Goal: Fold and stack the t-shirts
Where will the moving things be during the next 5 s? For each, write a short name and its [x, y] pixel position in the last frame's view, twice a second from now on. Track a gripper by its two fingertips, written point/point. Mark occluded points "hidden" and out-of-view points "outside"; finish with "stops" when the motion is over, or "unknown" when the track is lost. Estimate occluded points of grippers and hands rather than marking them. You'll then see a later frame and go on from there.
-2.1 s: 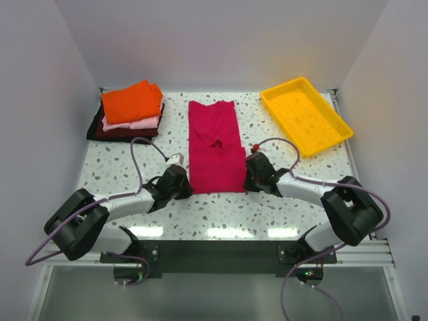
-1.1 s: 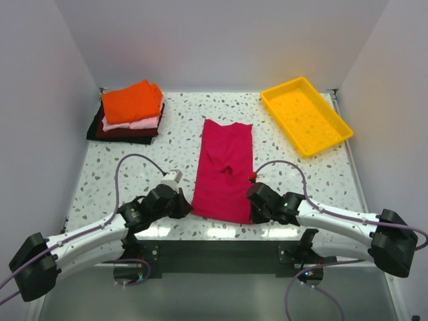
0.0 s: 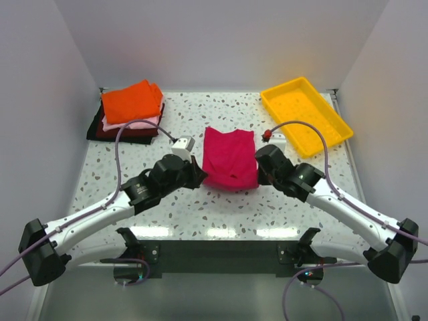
crimson t-shirt: [230, 160] [230, 159] [230, 153] [230, 148] [230, 147] [230, 146] [231, 149] [232, 154] [231, 156] [231, 157] [225, 156]
robot's left gripper: [206, 174]/[206, 174] [204, 159]/[204, 159] [203, 145]/[203, 145] [192, 123]/[211, 121] [189, 139]/[207, 138] [193, 146]/[208, 144] [192, 160]/[206, 157] [199, 162]/[212, 160] [212, 161]/[224, 160] [219, 164]/[221, 164] [211, 158]/[212, 158]
robot's right gripper: [260, 173]/[260, 173] [258, 156]/[258, 156] [256, 143]/[256, 143] [247, 123]/[267, 125] [244, 133]/[260, 134] [231, 148]/[242, 149] [233, 158]/[244, 159] [233, 165]/[244, 165] [230, 167]/[241, 167] [228, 168]/[239, 168] [232, 180]/[244, 179]

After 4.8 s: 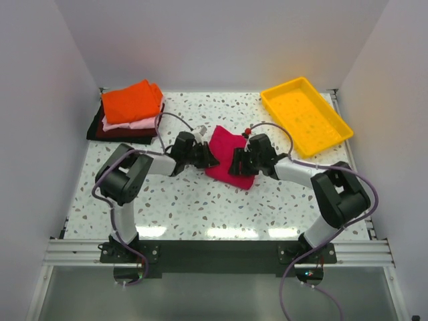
crimson t-shirt: [231, 158] [215, 156] [215, 173] [214, 188] [213, 191] [210, 191] [211, 191] [213, 191] [213, 188] [196, 155] [179, 118]
robot's left gripper: [217, 162]/[218, 162] [197, 149]/[198, 150] [193, 172]/[195, 172] [198, 196]/[199, 196] [194, 204]/[203, 202] [176, 198]/[193, 193] [184, 196]/[200, 190] [202, 195]/[216, 190] [208, 193]/[210, 192] [190, 147]/[193, 147] [178, 110]/[181, 110]
robot's right gripper: [229, 172]/[240, 172] [236, 184]/[248, 183] [238, 181]/[250, 180] [226, 187]/[238, 186] [219, 202]/[231, 201] [220, 200]/[232, 199] [220, 200]/[232, 199] [220, 200]/[232, 199] [221, 201]/[234, 199] [228, 199]/[244, 197] [230, 206]/[246, 204]

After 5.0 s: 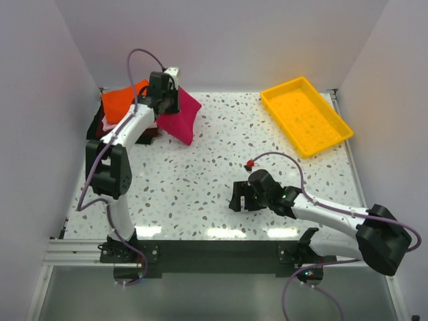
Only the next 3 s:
crimson t-shirt: [178, 115] [147, 93] [135, 99] [128, 99] [125, 102] stops
robot's left gripper: [176, 107]/[179, 107] [141, 86]/[143, 86] [127, 94]/[129, 93] [95, 102]/[114, 94] [101, 131]/[122, 120] [146, 157]/[170, 153] [149, 165]/[172, 162]
robot's right gripper: [230, 206]/[246, 204] [227, 208]/[242, 206] [228, 209]/[243, 207] [228, 210]/[246, 207] [229, 199]/[249, 194] [241, 179]/[263, 177] [247, 173]/[270, 172]

